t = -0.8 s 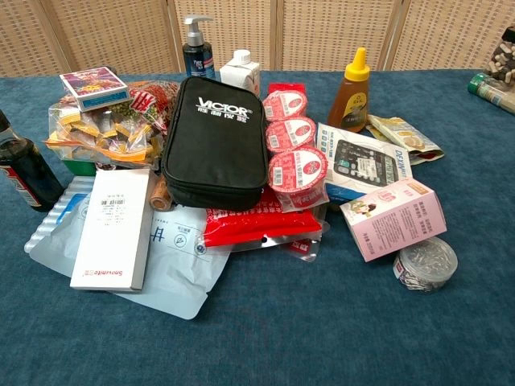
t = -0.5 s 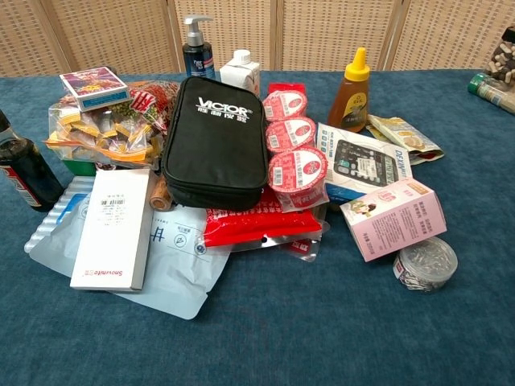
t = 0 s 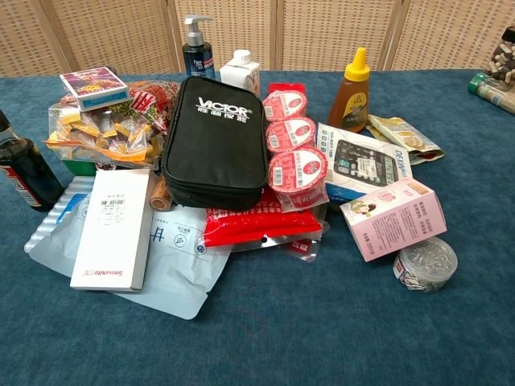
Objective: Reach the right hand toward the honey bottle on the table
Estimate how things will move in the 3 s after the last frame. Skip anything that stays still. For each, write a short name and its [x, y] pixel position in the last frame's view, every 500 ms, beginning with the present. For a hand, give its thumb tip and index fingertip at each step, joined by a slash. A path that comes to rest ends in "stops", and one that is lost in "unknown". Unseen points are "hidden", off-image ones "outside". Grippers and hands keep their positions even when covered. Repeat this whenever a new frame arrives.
honey bottle with yellow cap: [350, 96] [350, 96] [350, 96] [350, 96] [350, 99] [352, 102] [365, 78]
right robot hand: outside [469, 95]/[488, 39] [410, 93]/[428, 41] [359, 92]/[376, 44] [341, 96]/[359, 52] [341, 91]/[361, 61] [355, 63]/[377, 35]

